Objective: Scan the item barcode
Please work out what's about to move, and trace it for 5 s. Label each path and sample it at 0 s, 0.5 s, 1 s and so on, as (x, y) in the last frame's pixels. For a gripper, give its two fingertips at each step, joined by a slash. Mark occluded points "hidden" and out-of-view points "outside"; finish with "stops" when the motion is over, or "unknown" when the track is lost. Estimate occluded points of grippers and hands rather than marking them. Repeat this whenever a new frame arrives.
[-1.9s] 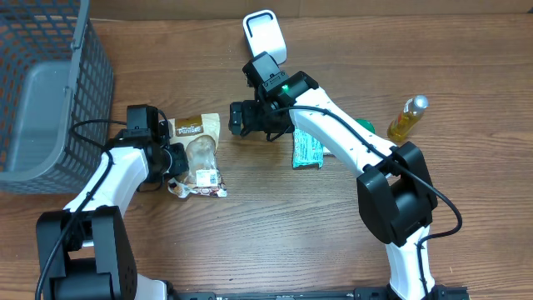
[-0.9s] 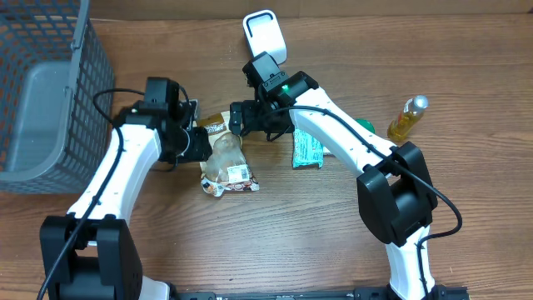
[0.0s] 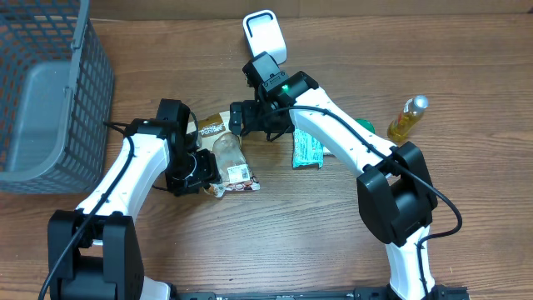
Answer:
tan and brown snack pouch: (226, 154) (226, 154) (235, 163) (236, 164) (237, 165) (234, 164) (228, 162) (225, 162) (224, 161) stops
robot's left gripper: (199, 190)/(221, 181) (203, 196)/(216, 191) (193, 188)/(195, 187) (191, 176)/(204, 174) (205, 179)/(208, 179) (200, 184)/(203, 183) (199, 183)/(201, 183) (197, 183)/(201, 183) (197, 182)/(201, 182) (196, 182)/(201, 182) (191, 183)/(203, 182)
robot's right gripper: (235, 128)/(271, 126) (235, 128)/(271, 126) (235, 128)/(271, 126) (236, 130)/(272, 127) (251, 135)/(287, 132) (246, 143)/(279, 139) (234, 154)/(257, 150) (226, 164)/(245, 159) (225, 165)/(238, 162) (224, 164)/(236, 160) (226, 163)/(234, 161)

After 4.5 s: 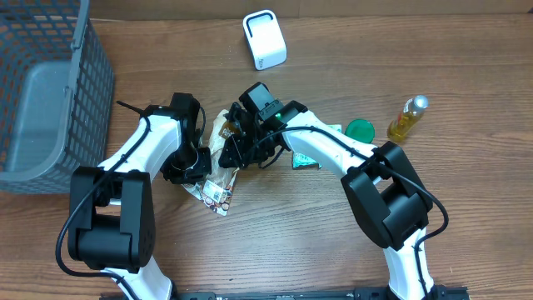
tan and brown snack pouch: (222, 161) (221, 161) (220, 154) (226, 110) (232, 67) (238, 25) (240, 10) (239, 18) (238, 22) (237, 26) (237, 18)
robot's left gripper: (196, 182)/(201, 182) (191, 183)/(203, 182) (172, 141)/(186, 139) (137, 117)/(178, 106) stops
robot's right gripper: (224, 164)/(236, 160) (226, 163)/(234, 161) (229, 159)/(234, 156) (238, 104)/(241, 100) (233, 51)/(235, 47) (260, 12)/(262, 9) (256, 17)/(257, 16) (257, 31)/(258, 29) (256, 38)/(257, 36) (255, 42)/(256, 41) (256, 37)/(257, 36)

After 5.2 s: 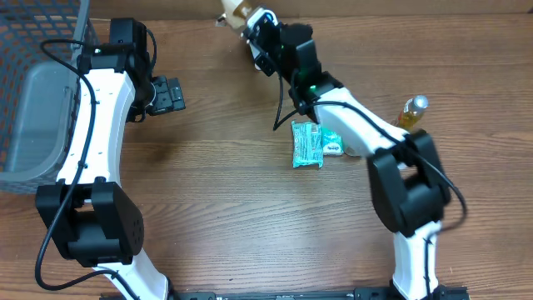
tan and brown snack pouch: (237, 11) (249, 95) (256, 134) (260, 142) stops
robot's right gripper: (259, 32)/(260, 31) (265, 110)/(269, 109) (264, 117)/(298, 111) (276, 99)/(314, 92) (278, 99)/(316, 92) (278, 99)/(316, 92) (278, 99)/(316, 92) (278, 98)/(316, 90) (299, 77)/(346, 66) (366, 114)/(418, 105) (395, 172)/(444, 172)

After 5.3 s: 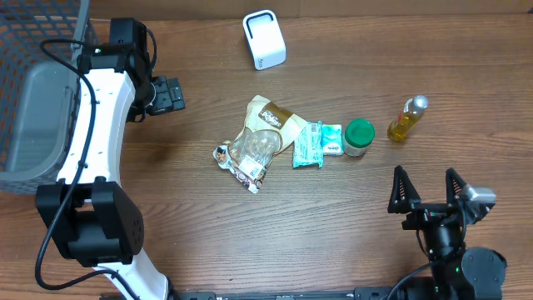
robot's left gripper: (137, 117)/(177, 106) (137, 117)/(177, 106) (137, 117)/(177, 106) (137, 117)/(177, 106) (137, 117)/(177, 106) (138, 119)/(179, 108) (124, 105)/(168, 93) (80, 107)/(138, 91) (96, 132)/(150, 117) (125, 210)/(171, 197) (128, 219)/(173, 206)
robot's right gripper: (398, 170)/(445, 170) (403, 165)/(458, 156) (378, 168)/(423, 162) stops

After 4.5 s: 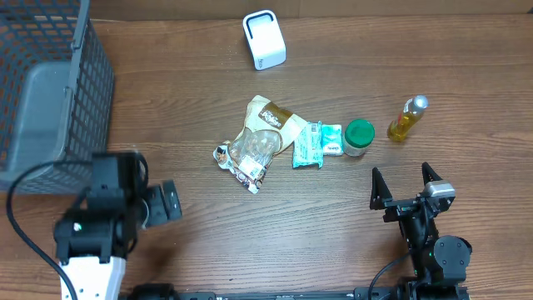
robot's left gripper: (125, 210)/(171, 197) (128, 219)/(173, 206) (140, 158)/(182, 151) (151, 161)/(191, 159) (154, 170)/(193, 170) (151, 179)/(190, 177) (145, 176)/(186, 174) stops

